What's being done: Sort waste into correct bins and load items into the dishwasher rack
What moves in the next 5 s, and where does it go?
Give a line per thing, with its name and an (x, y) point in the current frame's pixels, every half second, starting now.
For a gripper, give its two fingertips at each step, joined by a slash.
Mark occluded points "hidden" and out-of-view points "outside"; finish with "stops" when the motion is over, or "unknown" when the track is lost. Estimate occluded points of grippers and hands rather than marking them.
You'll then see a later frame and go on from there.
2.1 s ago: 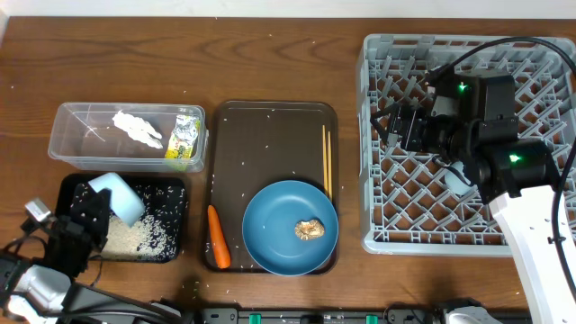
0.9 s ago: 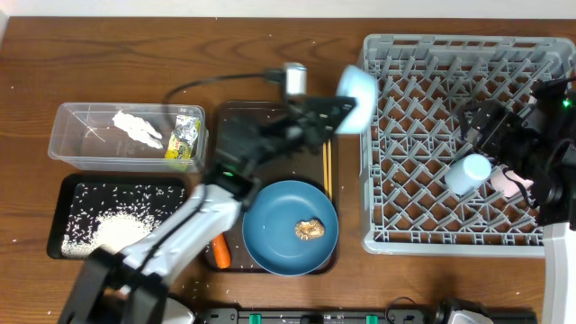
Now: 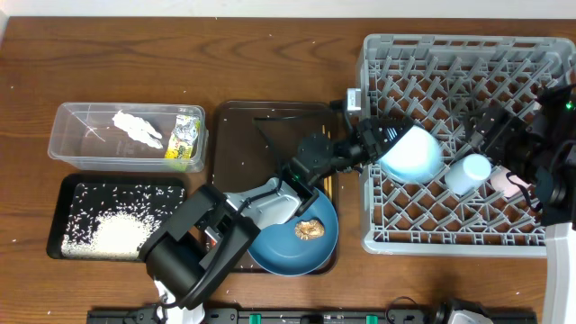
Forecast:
light blue bowl: (410, 154) (428, 158) (429, 159) (429, 159) (429, 159) (429, 159) (432, 156) (432, 156) (432, 156) (430, 156) (427, 160)
left gripper: (413, 121)/(410, 129) (415, 122)/(407, 138) (370, 128)/(364, 136) (380, 150)/(373, 163) (391, 173)/(382, 189) (404, 189)/(400, 212) (413, 179)/(403, 205) (415, 177)/(404, 203) (416, 177)/(408, 199) (414, 175)/(408, 193) (411, 177)/(407, 189)
right gripper: (466, 115)/(470, 144) (465, 117)/(469, 146) (462, 117)/(467, 146) (470, 121)/(475, 149) (478, 125)/(484, 153) (483, 127)/(489, 155) (481, 129)/(486, 156) (480, 130)/(485, 157) (480, 131)/(485, 157) (478, 129)/(484, 157) (476, 124)/(482, 155)

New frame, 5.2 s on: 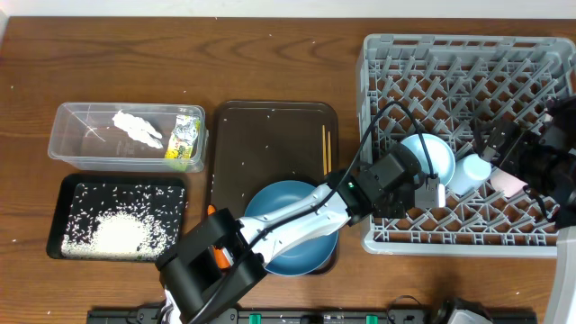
light blue bowl: (426, 161) (428, 159) (426, 157) (424, 155) (411, 143) (383, 119) (383, 116) (406, 128) (423, 139) (420, 144) (409, 144)
left gripper: (409, 178)/(406, 187) (410, 177)/(407, 184) (409, 176)/(406, 183) (408, 174)/(405, 181) (399, 164)/(396, 170) (378, 139)/(375, 145) (383, 127)/(381, 133) (410, 127)/(408, 132) (431, 127)/(428, 132) (424, 129)/(422, 134) (413, 126)/(410, 133)
right gripper: (475, 121)/(481, 154) (474, 119)/(480, 152) (477, 118)/(483, 155) (480, 117)/(486, 158) (481, 118)/(487, 160) (485, 122)/(490, 161) (497, 128)/(496, 161) (510, 133)/(503, 160) (520, 137)/(509, 159) stops

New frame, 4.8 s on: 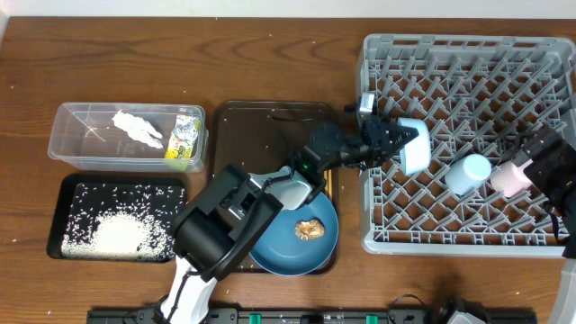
light blue bowl: (414, 146) (400, 142) (392, 147) (389, 156) stops
left gripper: (419, 131)/(416, 136) (406, 118)/(400, 130) (375, 114)/(363, 134) (360, 128)/(350, 140) (324, 139)/(318, 157) (281, 146)/(279, 179) (260, 151)/(259, 184) (233, 149)/(236, 183) (229, 163)/(232, 195) (255, 178)/(252, 205) (269, 203)/(261, 229)
right gripper: (520, 137)/(509, 159) (520, 137)/(509, 159) (520, 137)/(509, 159) (520, 137)/(509, 159) (503, 135)/(500, 162) (471, 134)/(480, 168) (429, 140)/(442, 171) (396, 142)/(411, 169) (375, 144)/(389, 171) (369, 141)/(382, 167) (366, 134)/(379, 161)

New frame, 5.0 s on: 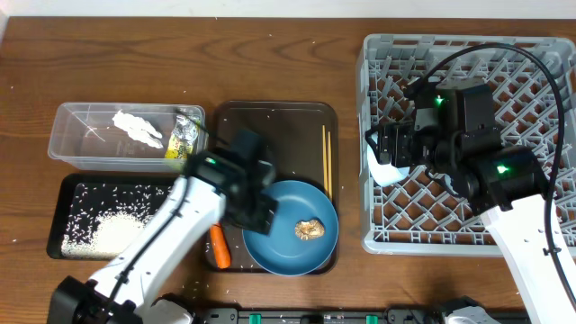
dark blue plate: (290, 228) (290, 228) (289, 225) (285, 218) (256, 193) (251, 189) (250, 185) (252, 148) (218, 131) (130, 156) (77, 169)
brown food scrap: (310, 229) hidden (310, 229) hidden (259, 181) (238, 174) (237, 172) (235, 148) (204, 143) (129, 176) (86, 196)
left gripper: (269, 203)/(261, 229) (327, 260)/(305, 283) (323, 258)/(317, 278) (320, 248)/(318, 257) (296, 214)/(300, 221) (292, 205)/(297, 212) (292, 202)/(296, 209) (293, 169)/(297, 175) (251, 143)/(253, 150) (145, 142)/(145, 149) (80, 144)/(77, 151)

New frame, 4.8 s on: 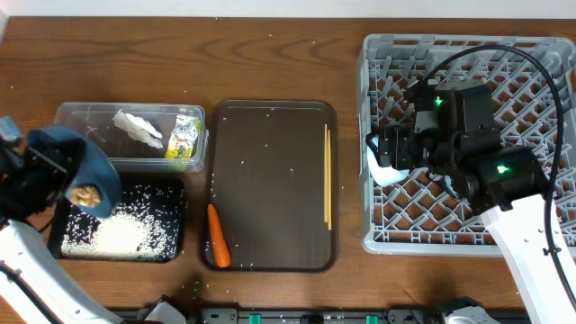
dark blue plate: (76, 171) (78, 165) (116, 129) (202, 77) (321, 43) (384, 49) (411, 58) (409, 69) (398, 74) (385, 77) (375, 79)
brown food scrap: (85, 195) (89, 198) hidden hidden (76, 239) stops
left gripper: (82, 141)/(79, 148) (76, 147)/(74, 155) (117, 124)/(115, 131) (205, 83)/(202, 89) (323, 45)/(320, 51) (385, 43)/(383, 48) (413, 49)/(411, 54) (413, 55)/(411, 61) (390, 57)/(382, 67) (362, 57)/(348, 72) (331, 65)/(314, 87)
right gripper: (367, 138)/(380, 165) (367, 138)/(380, 165) (377, 129)/(389, 156) (416, 121)/(421, 151) (467, 117)/(466, 150) (472, 121)/(469, 152) (470, 130)/(467, 158) stops

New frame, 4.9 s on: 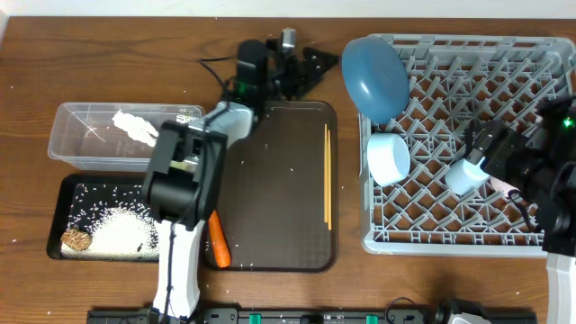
orange carrot: (218, 236) (218, 236) (218, 236) (218, 236) (221, 235) (220, 221) (144, 213) (131, 231) stops
left gripper: (340, 58)/(320, 76) (293, 96)/(286, 128) (248, 158)/(259, 179) (203, 236)/(236, 230) (214, 236)/(229, 232) (212, 223)/(228, 220) (142, 221)/(148, 205) (128, 238)/(129, 223) (215, 205)/(213, 209) (301, 172)/(296, 195) (322, 167)/(315, 191)
right gripper: (468, 130)/(466, 158) (455, 126)/(460, 159) (450, 124)/(458, 159) stops

